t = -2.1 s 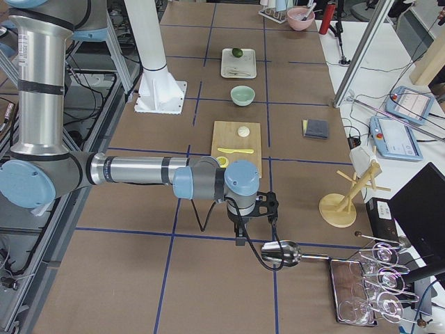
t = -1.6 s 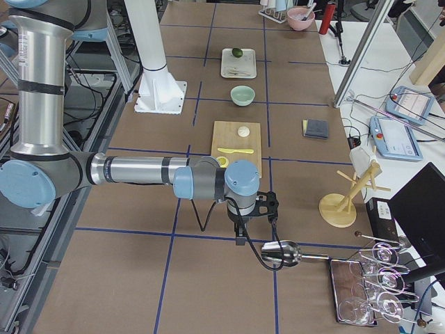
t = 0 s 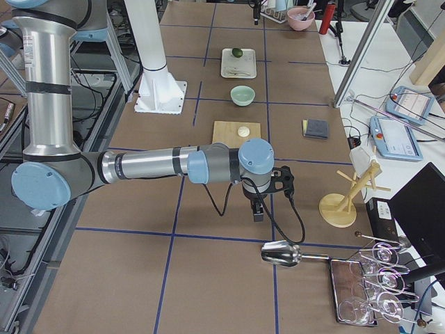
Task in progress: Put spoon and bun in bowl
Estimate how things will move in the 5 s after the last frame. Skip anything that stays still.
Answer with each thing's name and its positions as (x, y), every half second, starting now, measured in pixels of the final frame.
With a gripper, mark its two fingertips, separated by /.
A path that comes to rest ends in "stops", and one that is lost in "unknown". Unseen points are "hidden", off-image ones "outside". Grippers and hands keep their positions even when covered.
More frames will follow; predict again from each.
white spoon: (238, 72) (238, 72) (238, 72) (238, 72) (238, 72) (238, 72) (239, 72) (239, 72) (240, 71) (250, 62) (253, 61)
robot's left gripper: (256, 19)/(254, 25) (252, 40)/(251, 46) (248, 54)/(247, 61) (243, 63)/(242, 70) (241, 67)/(240, 73) (240, 70)/(239, 75) (239, 72)/(239, 76) (239, 73)/(239, 75) (241, 71)/(241, 72) (248, 63)/(248, 64) (251, 62)/(251, 62)
robot's right gripper: (253, 191)/(256, 216) (256, 179)/(260, 202) (255, 156)/(256, 177) (255, 144)/(255, 164) (256, 136)/(256, 156) (255, 134)/(256, 154) (253, 131)/(253, 150) (252, 130)/(252, 148) (252, 125)/(252, 142) (247, 120)/(246, 135) (242, 120)/(241, 134)

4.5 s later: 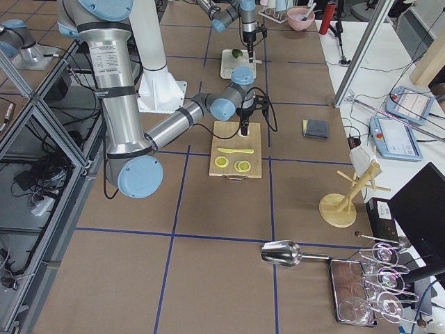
white round bun: (243, 131) (243, 131) (243, 131) (245, 131) (246, 130) (249, 126) (254, 122) (256, 115) (255, 105) (250, 94) (247, 88)
white spoon: (251, 61) (253, 61) (254, 60) (255, 65) (255, 69) hidden hidden hidden hidden (250, 97) (250, 97)
robot's left gripper: (249, 63)/(249, 63) (251, 62)/(251, 62) (252, 62)/(252, 62) (252, 64)/(253, 64) (252, 73)/(253, 73) (255, 82)/(255, 82) (251, 86)/(251, 86) (247, 87)/(249, 88) (250, 77)/(255, 80) (256, 53)/(259, 57) (266, 32)/(268, 38)
robot's right gripper: (247, 119)/(246, 135) (242, 120)/(241, 134) (242, 124)/(241, 136) (242, 129)/(242, 134) (245, 127)/(245, 129) (251, 123)/(251, 125) (254, 120)/(254, 121) (254, 117)/(254, 119) (255, 106)/(255, 108) (248, 91)/(248, 93) (245, 86)/(245, 87)

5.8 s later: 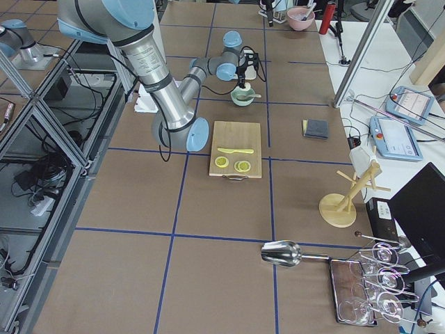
white round bun: (245, 86) (242, 95) (241, 99) stops
robot's left gripper: (269, 20)/(269, 27) (269, 19)/(269, 27) (270, 18)/(270, 25) (270, 10)/(269, 17) outside/(265, 3) outside outside outside outside outside outside
robot's right gripper: (243, 78)/(243, 88) (244, 76)/(244, 86) (243, 71)/(243, 85) (247, 75)/(247, 87) (249, 90)/(251, 102) (256, 111)/(260, 125) (254, 145)/(260, 163) (247, 178)/(253, 200) (253, 198)/(259, 222) (255, 204)/(261, 228) (256, 204)/(262, 228)

